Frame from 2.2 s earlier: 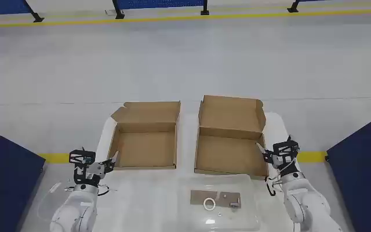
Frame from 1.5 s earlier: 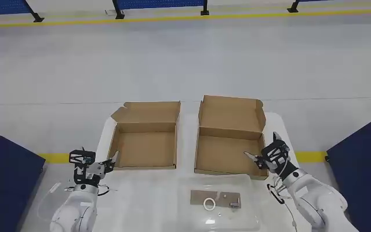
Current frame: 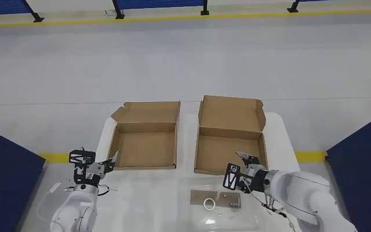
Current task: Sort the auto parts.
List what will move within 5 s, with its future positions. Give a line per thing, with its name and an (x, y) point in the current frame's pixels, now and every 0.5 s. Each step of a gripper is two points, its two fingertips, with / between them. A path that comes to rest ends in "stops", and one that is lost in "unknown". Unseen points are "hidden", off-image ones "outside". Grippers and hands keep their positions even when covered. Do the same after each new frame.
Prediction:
robot's right gripper: (230, 188)/(240, 150) (227, 195)/(236, 157) (225, 205)/(228, 166) (232, 207)/(231, 168) (233, 218)/(229, 177) (235, 222)/(231, 181) (236, 221)/(232, 182) (237, 223)/(234, 184) (238, 224)/(234, 186) (236, 217)/(233, 199) (235, 213)/(234, 197)

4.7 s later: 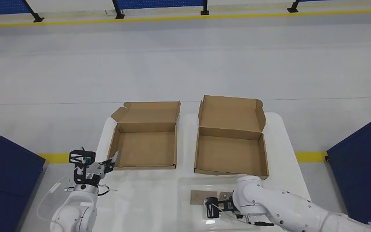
silver metal latch part: hidden hidden hidden hidden hidden hidden (231, 197) (230, 198) (232, 194) (236, 187) (240, 180)
robot's right gripper: (235, 216)/(233, 198) (234, 213)/(233, 197) (234, 208)/(233, 201) (234, 206)/(234, 202) (230, 203)/(230, 200) (227, 204)/(227, 200) (225, 199)/(225, 195) (226, 202)/(225, 198) (227, 190)/(226, 188) (226, 185)/(225, 183) (243, 173)/(239, 173)

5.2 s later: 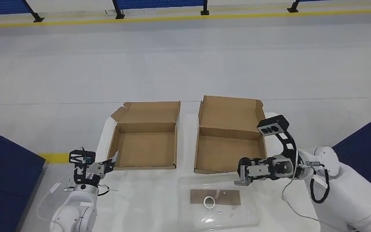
silver metal latch part: (242, 177) (258, 170) (276, 164) (294, 157) (310, 145) (304, 141) (297, 142) (311, 137) (294, 144) (296, 141) (299, 138)
robot's right gripper: (244, 172)/(241, 172) (259, 161)/(254, 162) (273, 158)/(266, 161) (302, 142)/(295, 147) (308, 133)/(302, 139) (290, 134)/(284, 140) (300, 133)/(293, 139) (305, 129)/(298, 135) (300, 132)/(293, 137) (303, 129)/(296, 135) (308, 126)/(301, 131)

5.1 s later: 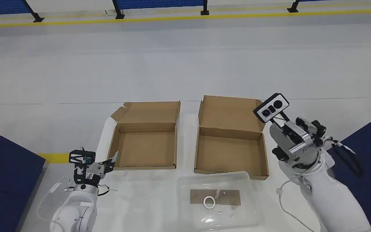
silver metal latch part: (300, 137) (272, 142) (262, 144) (248, 142) (245, 141) (250, 146) hidden hidden hidden hidden hidden
robot's right gripper: (299, 125)/(292, 130) (274, 132)/(268, 135) (264, 138)/(260, 140) (243, 133)/(244, 135) (244, 137)/(245, 138) (250, 140)/(252, 141) (242, 146)/(244, 147) (248, 147)/(251, 147) (246, 152)/(248, 153) stops

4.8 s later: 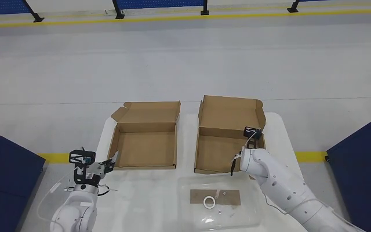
robot's right gripper: (246, 154)/(249, 154) (246, 154)/(249, 155) (243, 153)/(252, 156) (235, 150)/(263, 158) (233, 146)/(263, 156) (229, 144)/(259, 152) (227, 151)/(258, 151) (222, 172)/(248, 151) (224, 187)/(242, 156) (224, 200)/(234, 165) (225, 212)/(228, 173)

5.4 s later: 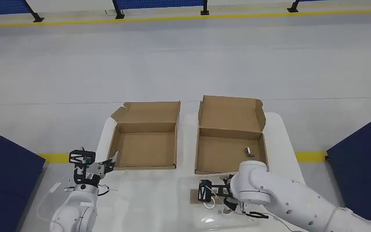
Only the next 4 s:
robot's right gripper: (225, 215)/(226, 176) (226, 221)/(225, 182) (226, 219)/(225, 182) (225, 216)/(225, 181) (223, 202)/(224, 187) (223, 198)/(224, 188) (223, 192)/(223, 192) (225, 197)/(225, 196) (221, 194)/(221, 194)

